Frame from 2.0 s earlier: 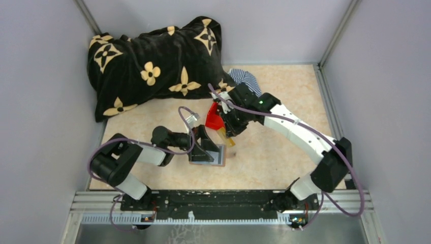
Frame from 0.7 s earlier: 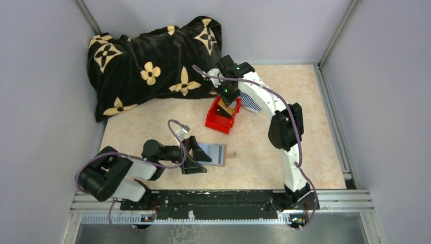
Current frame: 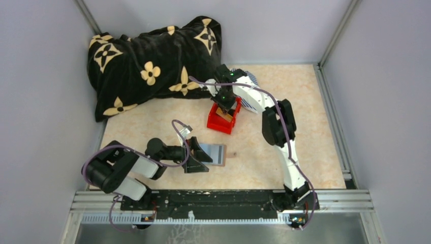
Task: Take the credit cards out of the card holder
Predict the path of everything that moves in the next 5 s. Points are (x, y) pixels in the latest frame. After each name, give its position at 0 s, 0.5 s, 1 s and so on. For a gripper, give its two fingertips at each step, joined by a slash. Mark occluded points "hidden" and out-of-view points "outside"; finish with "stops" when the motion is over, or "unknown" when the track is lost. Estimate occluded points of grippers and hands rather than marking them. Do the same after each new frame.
gold credit card: (224, 115) (226, 115) (227, 114) (227, 114) (228, 113) (228, 111) (228, 110) (228, 107) stops
robot's left gripper: (213, 160)/(209, 170) (213, 161)/(209, 170) (213, 161)/(210, 169) (214, 161)/(211, 169) (214, 160)/(211, 168) (214, 160)/(211, 168) (214, 160)/(211, 168) (214, 160)/(211, 168) (214, 161)/(211, 169) (214, 156)/(212, 164) (210, 140)/(215, 147)
robot's right gripper: (224, 113)/(224, 113) (225, 114)/(225, 114) (225, 113)/(225, 113) (225, 114)/(225, 114) (225, 114)/(225, 114) (225, 112)/(225, 110) (225, 109)/(225, 108) (225, 105)/(225, 104) (226, 97)/(227, 96) (233, 86)/(234, 85) (232, 129)/(235, 128)

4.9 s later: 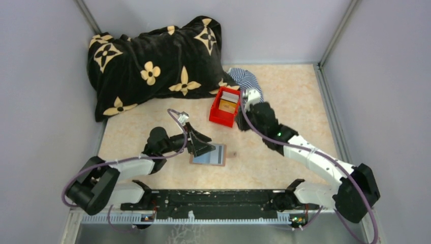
brown card holder with blue lining: (207, 155) (207, 155) (207, 155) (207, 154) (206, 154) (206, 159) (209, 165) (212, 169) (210, 171) (201, 165) (202, 163)
silver credit card: (216, 154) (216, 154) (216, 154) (215, 155) (214, 155) (214, 158) (215, 160) (217, 163) (215, 164) (208, 160) (209, 158)
robot's left gripper: (211, 140)/(215, 148) (206, 150)/(215, 152) (211, 155)/(220, 157) (208, 153)/(218, 156) (209, 154)/(218, 157) (213, 154)/(220, 156) (218, 159)/(223, 161) (217, 152)/(222, 155) (191, 133)/(199, 132) (188, 137)/(197, 134) (197, 135)/(204, 131)
robot's right gripper: (234, 118)/(236, 118) (223, 149)/(226, 147) (226, 151)/(226, 151) (224, 154)/(224, 154) (223, 154)/(223, 154) (222, 154)/(222, 154) (221, 153)/(221, 153) (223, 152)/(223, 152) (218, 170)/(218, 170) (204, 167)/(204, 167) (211, 162)/(213, 160)

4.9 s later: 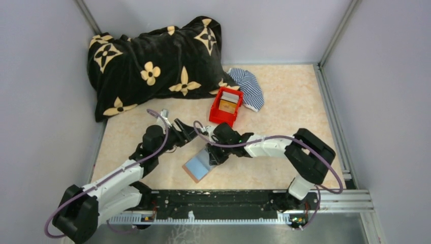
robot's left gripper: (195, 135)/(202, 131) (211, 161)/(218, 158) (205, 167)/(212, 163) (202, 171)/(209, 166) (201, 171)/(208, 166) stops
robot's right gripper: (210, 162)/(211, 162) (216, 142)/(218, 140) (215, 146)/(218, 145) (213, 154)/(216, 152) (211, 155)/(215, 152) (211, 156)/(214, 154) (210, 158)/(213, 156) (210, 158)/(214, 155) (209, 161)/(213, 158) (208, 163)/(212, 160) (205, 164)/(208, 161)

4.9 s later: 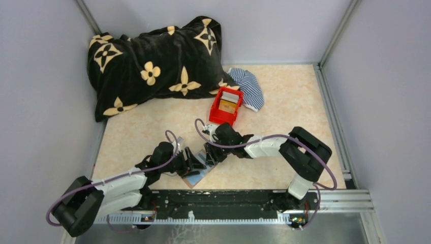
brown card holder with blue lining: (199, 169) (198, 169) (197, 171) (196, 176) (199, 167) (201, 157) (199, 156) (200, 157) stops
silver credit card: (205, 162) (204, 162) (203, 164) (201, 169) (204, 161) (207, 152) (205, 151) hidden hidden hidden (206, 153)
robot's left gripper: (199, 172)/(206, 167) (199, 172)/(206, 167) (198, 169)/(205, 165) (191, 141)/(199, 138) (186, 143)/(195, 140) (176, 140)/(187, 135) (169, 140)/(180, 134) (168, 141)/(179, 136) (178, 152)/(186, 147) (193, 167)/(197, 162) (195, 166)/(199, 160)
robot's right gripper: (206, 164)/(209, 161) (204, 167)/(207, 164) (205, 167)/(205, 167) (202, 172)/(202, 172) (202, 171)/(202, 171) (211, 151)/(211, 151) (204, 154)/(204, 154) (196, 166)/(199, 164) (194, 156)/(200, 153) (202, 158)/(205, 156) (202, 161)/(205, 158)

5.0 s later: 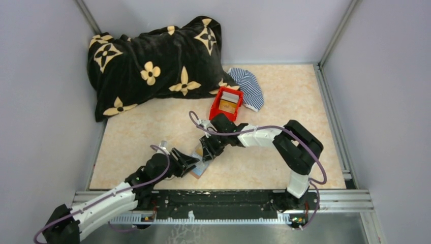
silver credit card: (206, 153) (206, 153) (206, 153) (206, 155) (206, 155) (206, 156) (206, 156) (207, 157) (207, 157) (206, 154) (208, 134)
robot's right gripper: (203, 160)/(206, 158) (203, 159)/(206, 157) (203, 162)/(204, 160) (203, 162)/(204, 162) (201, 163)/(203, 162) (201, 164)/(203, 163) (201, 165)/(203, 164) (201, 166)/(203, 165) (202, 166)/(202, 166) (208, 157)/(208, 157) (214, 139)/(214, 139)

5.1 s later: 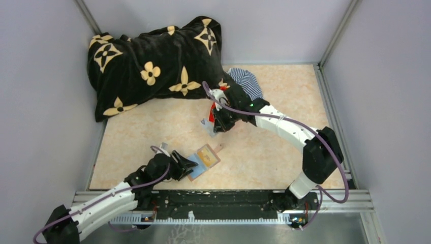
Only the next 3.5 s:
silver credit card: (209, 127) (218, 90) (229, 95) (228, 102) (228, 107) (227, 112) (226, 117) (226, 117)
robot's left gripper: (192, 170)/(197, 164) (191, 165)/(198, 161) (190, 163)/(196, 158) (190, 164)/(196, 159) (190, 164)/(196, 159) (190, 164)/(196, 159) (190, 164)/(196, 159) (189, 157)/(199, 150)
robot's right gripper: (214, 130)/(214, 130) (223, 93)/(223, 93) (233, 97)/(233, 97) (232, 104)/(232, 104) (232, 109)/(232, 109) (231, 107)/(233, 105) (228, 103)/(230, 101) (235, 108)/(242, 105)

